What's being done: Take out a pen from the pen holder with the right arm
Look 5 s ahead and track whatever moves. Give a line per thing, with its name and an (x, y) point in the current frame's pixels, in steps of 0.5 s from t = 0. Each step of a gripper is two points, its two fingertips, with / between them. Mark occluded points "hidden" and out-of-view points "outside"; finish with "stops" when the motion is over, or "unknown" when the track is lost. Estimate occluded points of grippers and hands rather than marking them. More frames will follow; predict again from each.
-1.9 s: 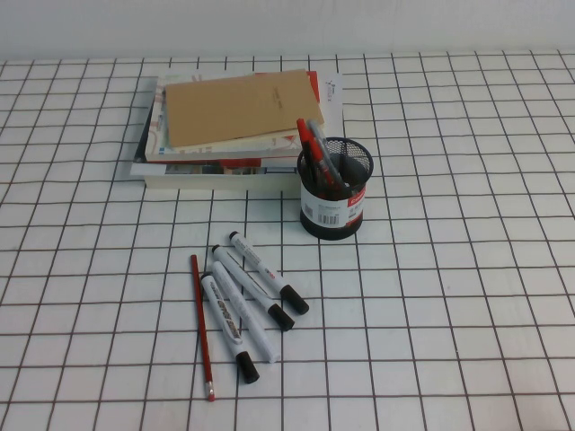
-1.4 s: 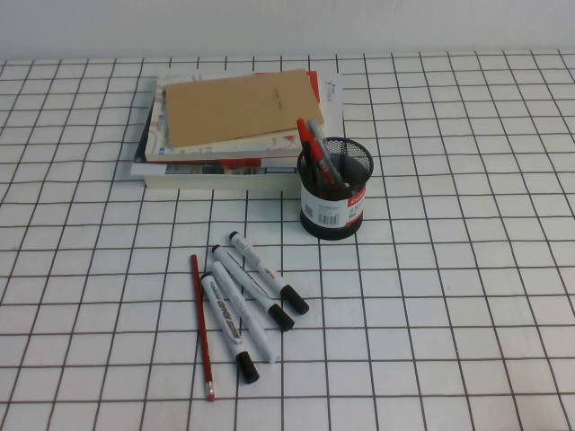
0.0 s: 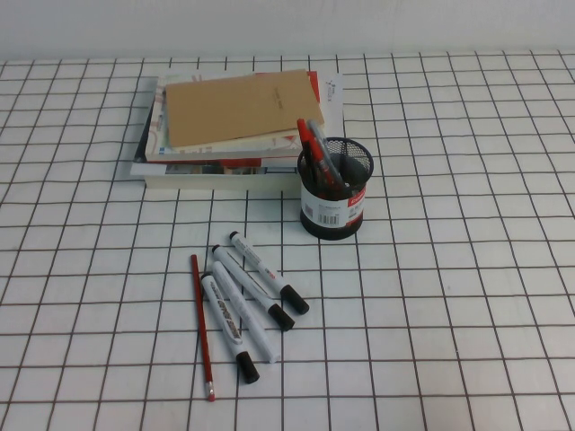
black robot gripper: outside (556, 259)/(559, 239) (332, 222)/(340, 195) (287, 172)/(318, 153) (288, 168)/(320, 150) (289, 163)/(323, 148) (290, 160)/(325, 145) (294, 155)/(321, 143) (300, 150)/(315, 143) (303, 145)/(312, 140) (303, 140)/(312, 135)

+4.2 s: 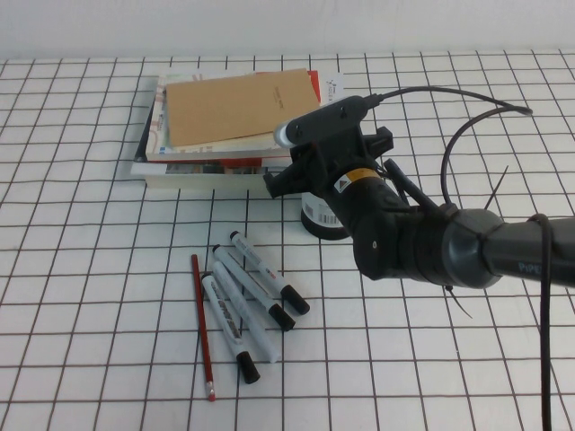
red and black marker pen: hidden hidden (313, 163) (305, 113) (287, 144) (283, 252) (246, 294) (199, 315) (169, 329) (160, 334) (159, 334)
black robot gripper: (304, 148)/(313, 144) (303, 143)/(312, 138) (303, 138)/(312, 133) (295, 95)/(305, 90) (262, 120)/(266, 90) (246, 211)/(258, 198) (216, 249)/(230, 243) (180, 271)/(194, 267) (162, 282)/(183, 281) (162, 251)/(189, 254) (228, 249)/(259, 211)

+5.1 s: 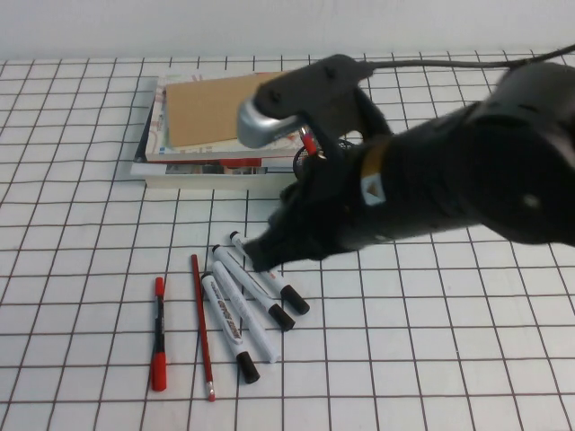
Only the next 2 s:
black robot gripper: (249, 256)/(282, 203) (492, 406)/(459, 331) (568, 418)/(536, 349) outside outside

